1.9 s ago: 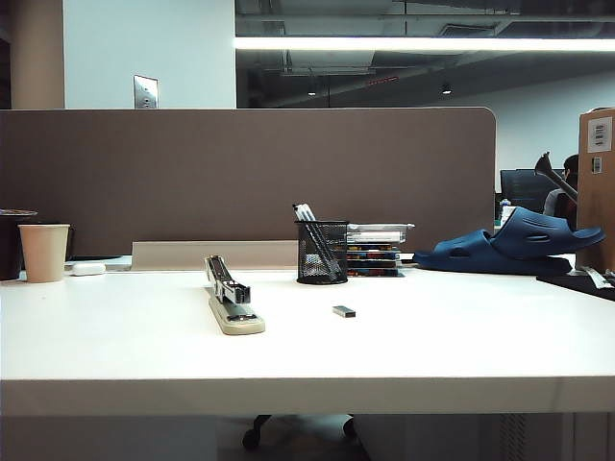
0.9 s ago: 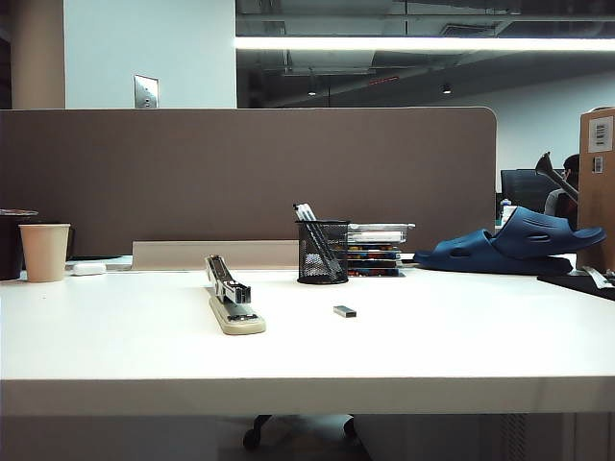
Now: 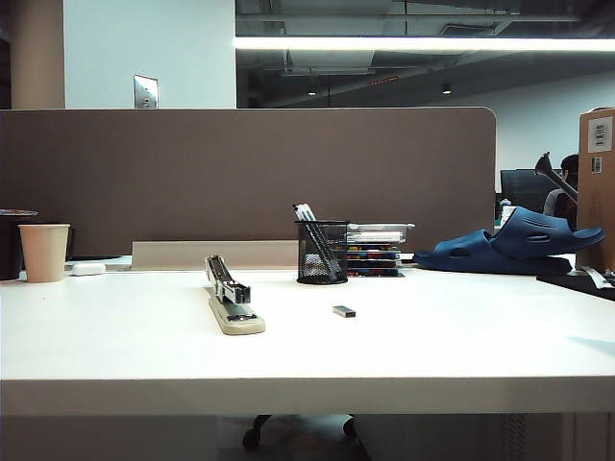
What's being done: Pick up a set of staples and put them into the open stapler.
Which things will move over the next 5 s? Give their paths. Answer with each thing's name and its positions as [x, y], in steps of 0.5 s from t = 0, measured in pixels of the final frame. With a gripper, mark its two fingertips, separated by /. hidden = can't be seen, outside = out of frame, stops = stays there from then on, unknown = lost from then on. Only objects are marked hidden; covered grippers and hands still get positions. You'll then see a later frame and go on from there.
silver strip of staples: [344, 311] [344, 311] [344, 311] [344, 311] [344, 311] [344, 311] [344, 311] [344, 311] [330, 312] [314, 303] [263, 261]
robot's right gripper: [580, 10]/[581, 11] [400, 131]/[401, 131] [326, 248]/[359, 250] [323, 298]/[363, 296] [321, 314]/[361, 313] [318, 318]/[359, 317] [320, 322]/[352, 320] [330, 323]/[341, 322] [326, 320]/[334, 320] [298, 311]/[306, 312] [248, 263]/[256, 265]

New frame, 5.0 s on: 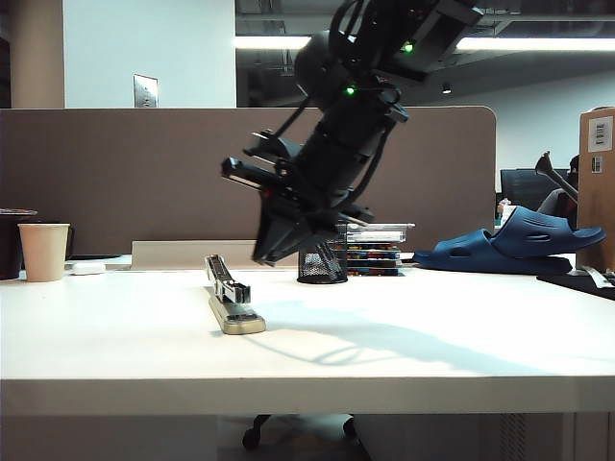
silver strip of staples: [263, 261] [237, 253] [234, 267] [234, 277] [237, 281] [239, 283] [243, 278] [251, 278] [248, 283] [253, 282] [259, 281]
robot's right gripper: [248, 263]/[256, 265] [221, 249]/[228, 252] [218, 278]/[224, 280] [220, 278]/[225, 280] [220, 282]/[228, 284] [220, 286]/[232, 291] [228, 288]/[232, 290] [240, 278]/[244, 280] [235, 291]/[239, 293] [242, 286]/[249, 289] [242, 275]/[251, 278]

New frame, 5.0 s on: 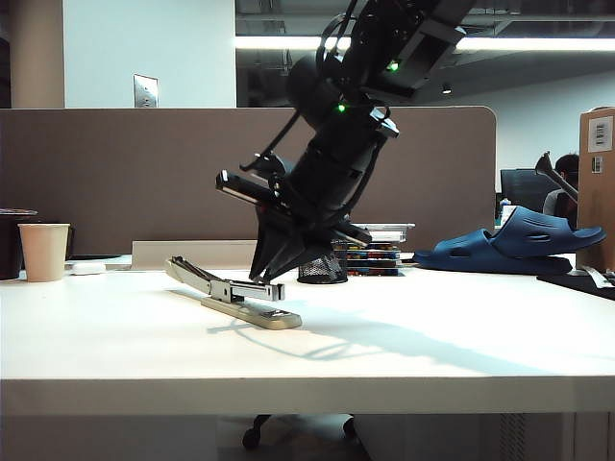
robot's right gripper: [244, 279]/[252, 282] [247, 282]/[251, 283] [249, 285]/[257, 288] [256, 259]/[272, 264] [283, 186]/[284, 186] [368, 41]/[369, 41] outside outside outside outside outside

